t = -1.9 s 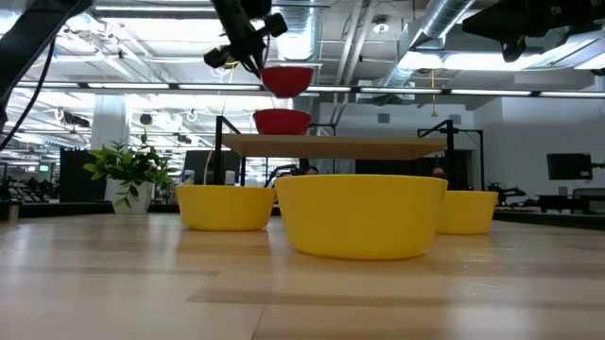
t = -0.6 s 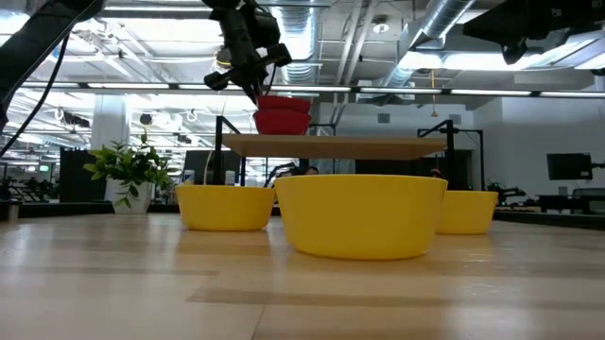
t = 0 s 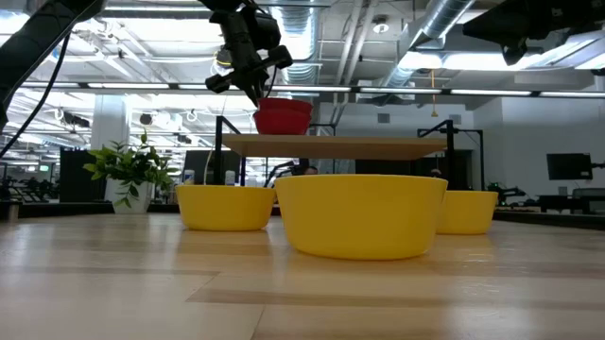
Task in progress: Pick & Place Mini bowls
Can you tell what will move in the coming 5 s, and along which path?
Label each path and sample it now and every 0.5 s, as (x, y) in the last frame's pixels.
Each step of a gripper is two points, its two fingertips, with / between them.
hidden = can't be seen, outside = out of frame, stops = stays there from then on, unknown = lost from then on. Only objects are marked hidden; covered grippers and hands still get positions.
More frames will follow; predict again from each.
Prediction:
robot's left gripper: (260, 109)/(261, 109) (259, 111)/(259, 111) (255, 119)/(258, 118) (253, 118)/(261, 115) (246, 92)/(258, 86) (270, 8)/outside (313, 27)/(324, 6) (324, 128)/(338, 116) (302, 160)/(317, 152) (298, 171)/(313, 164) (298, 175)/(313, 169)

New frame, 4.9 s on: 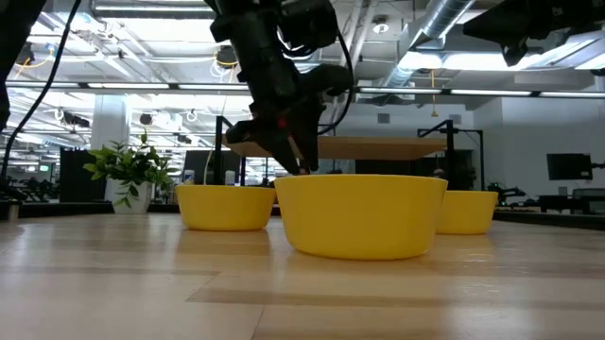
small red bowl: hidden hidden hidden hidden hidden hidden hidden (317, 2) hidden hidden (275, 49)
robot's left gripper: (297, 174)/(312, 168) (295, 194)/(310, 188) (295, 194)/(311, 188) (298, 196)/(313, 191) (298, 202)/(314, 196) (304, 200)/(311, 197) (308, 182)/(309, 182) (307, 48)/(307, 48) outside outside (255, 54)/(255, 54)

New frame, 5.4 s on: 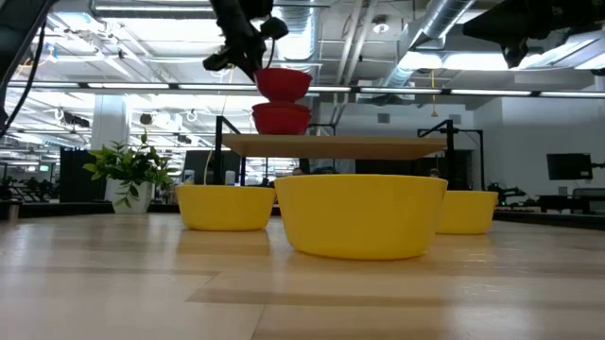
small red bowl: (284, 85) (285, 94) (284, 96) (281, 103) (283, 101) (283, 107) stops
robot's left gripper: (261, 86)/(261, 86) (262, 96)/(262, 95) (262, 96)/(262, 96) (261, 98)/(262, 98) (263, 100)/(263, 100) (261, 110)/(261, 110) (261, 110)/(261, 110) (259, 111)/(263, 109) (257, 112)/(261, 110) (253, 107)/(258, 105) (251, 94)/(255, 92)

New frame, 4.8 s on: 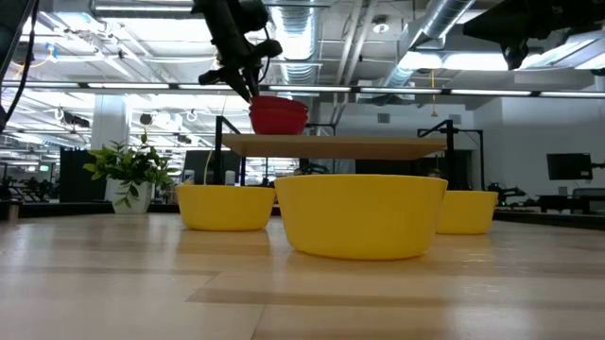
robot's left gripper: (252, 105)/(257, 103) (257, 96)/(262, 94) (256, 111)/(261, 109) (291, 75)/(295, 71) (300, 101)/(305, 98) (301, 103)/(306, 100) (297, 91)/(302, 89) (297, 103)/(302, 101) (298, 107)/(302, 105) (295, 110)/(300, 107) (294, 113)/(299, 111)

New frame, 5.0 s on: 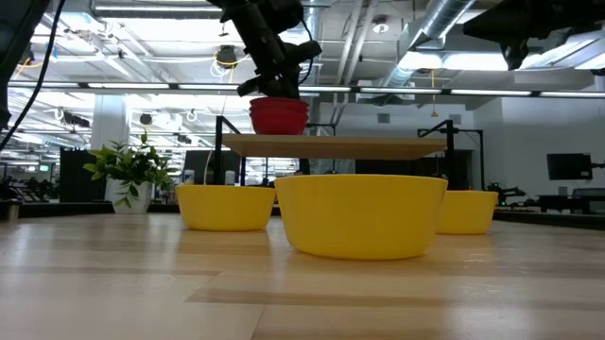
yellow bowl: (226, 208) (226, 208) (226, 208) (226, 208) (226, 208) (226, 208) (226, 208) (226, 208) (226, 208) (232, 187) (270, 110)
robot's left gripper: (294, 113)/(299, 111) (292, 113)/(297, 111) (287, 76)/(292, 73) (245, 28)/(251, 24) (198, 86)/(208, 81) (182, 147)/(208, 138) (172, 174)/(198, 166) (168, 196)/(195, 191) (176, 196)/(189, 193) (180, 201)/(180, 200) (222, 141)/(222, 141)

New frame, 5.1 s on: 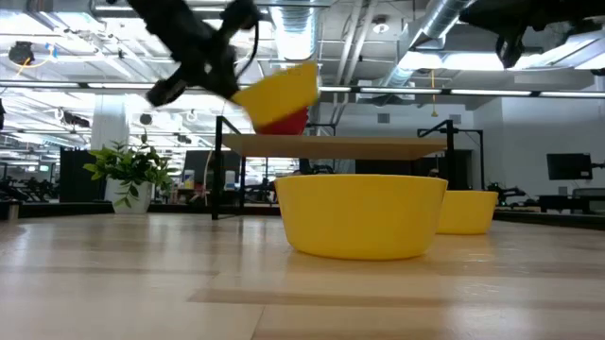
yellow bowl: (278, 94) (302, 27) (298, 1) (299, 0) (298, 2) (298, 4) (297, 5) (295, 2) (293, 0) (297, 0) (300, 0)
robot's left gripper: (242, 113)/(242, 113) (275, 48)/(275, 48) (274, 9)/(274, 9) outside outside outside (276, 3)/(276, 3) outside outside outside outside
robot's right gripper: (459, 14)/(458, 17) outside outside outside outside outside outside outside outside outside outside

